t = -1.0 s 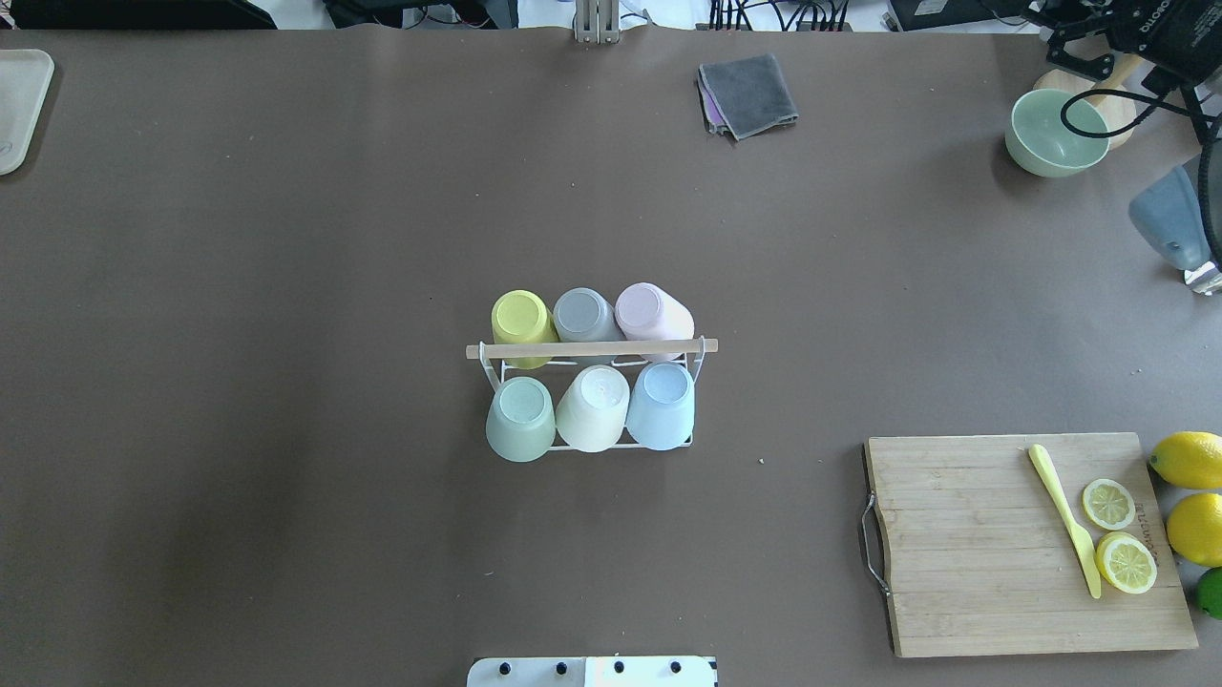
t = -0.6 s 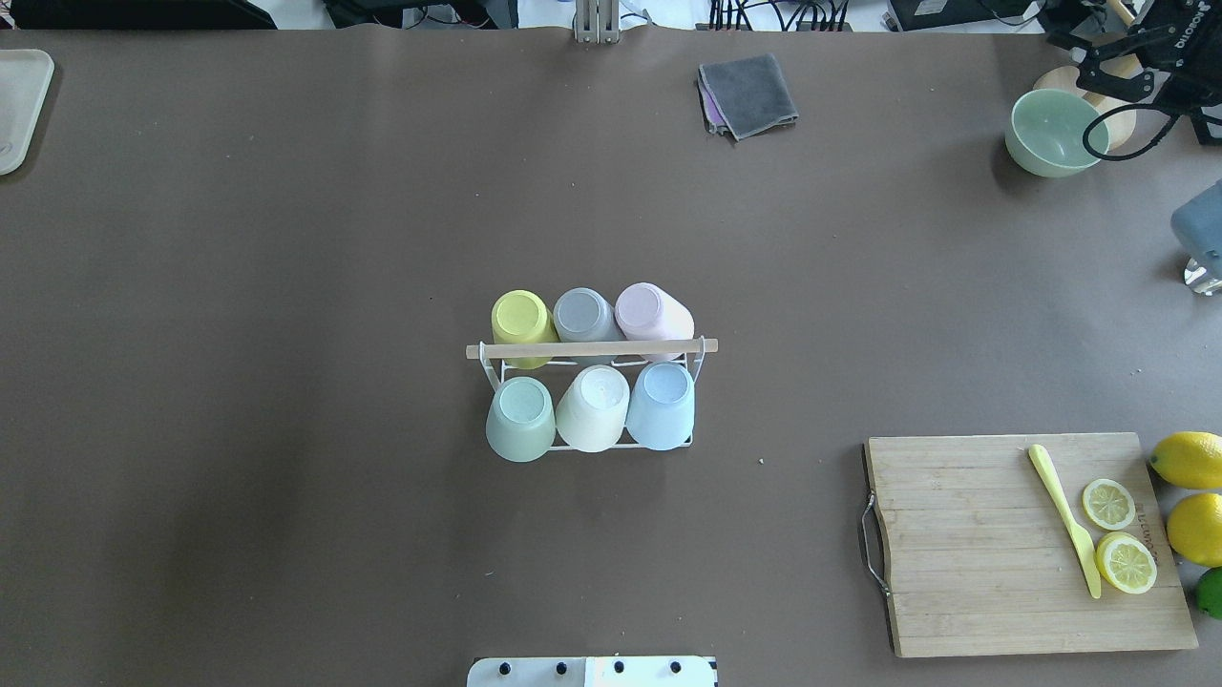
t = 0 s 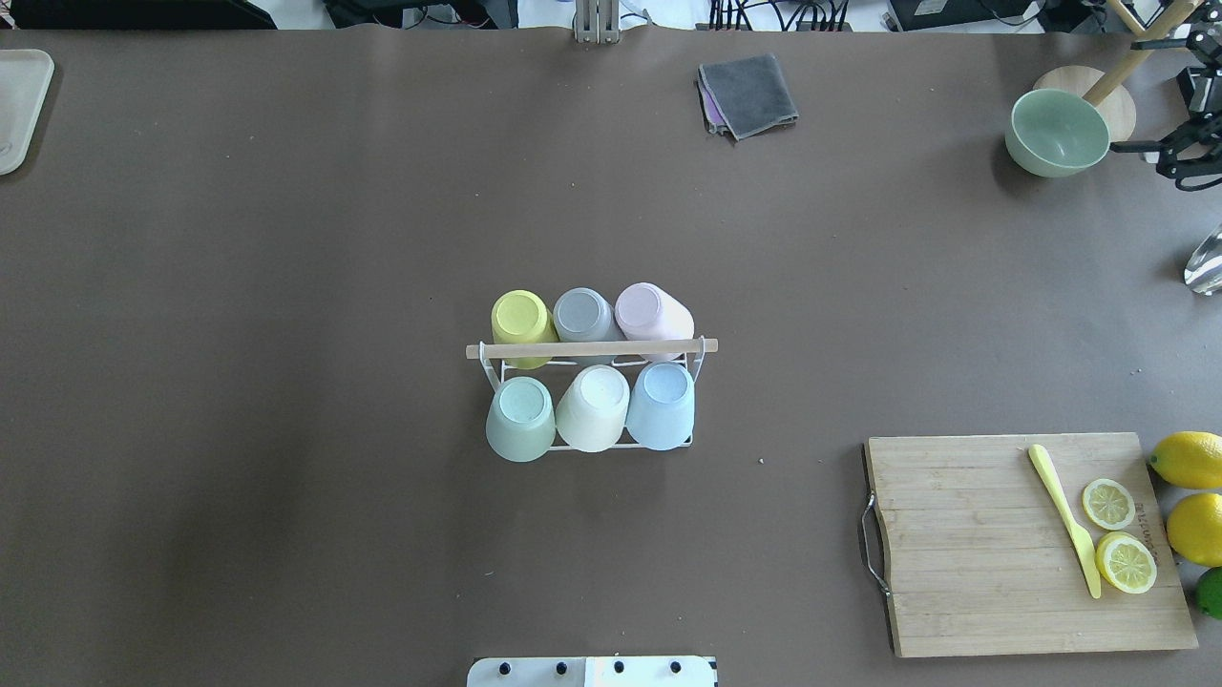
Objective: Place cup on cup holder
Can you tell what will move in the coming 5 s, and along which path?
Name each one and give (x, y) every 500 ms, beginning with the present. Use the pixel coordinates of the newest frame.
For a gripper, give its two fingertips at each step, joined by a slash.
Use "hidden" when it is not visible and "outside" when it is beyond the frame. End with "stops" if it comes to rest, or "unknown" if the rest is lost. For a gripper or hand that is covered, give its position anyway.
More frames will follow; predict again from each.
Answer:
robot's right gripper: (1134, 56)/(1115, 148) (1180, 153)/(1192, 214) (1205, 196)/outside outside outside outside outside outside outside outside outside

